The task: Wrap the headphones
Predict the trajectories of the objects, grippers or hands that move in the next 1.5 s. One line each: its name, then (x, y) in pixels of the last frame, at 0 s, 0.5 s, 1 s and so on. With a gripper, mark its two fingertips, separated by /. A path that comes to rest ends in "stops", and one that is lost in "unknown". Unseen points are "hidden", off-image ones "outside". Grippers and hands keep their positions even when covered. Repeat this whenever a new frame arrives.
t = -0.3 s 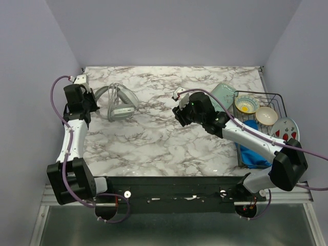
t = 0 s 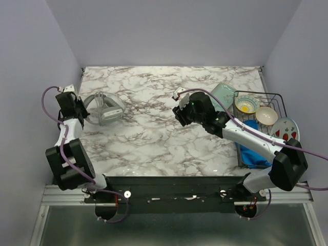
gray headphones: (105, 109) (100, 112) (98, 114) (98, 114)
robot's left gripper: (84, 111)/(84, 111) (77, 117)/(82, 114) (68, 113)/(83, 107) (88, 115)/(105, 120)
robot's right gripper: (175, 117)/(181, 111) (175, 117)/(181, 111) (178, 116)/(184, 110) (193, 122)/(206, 116)

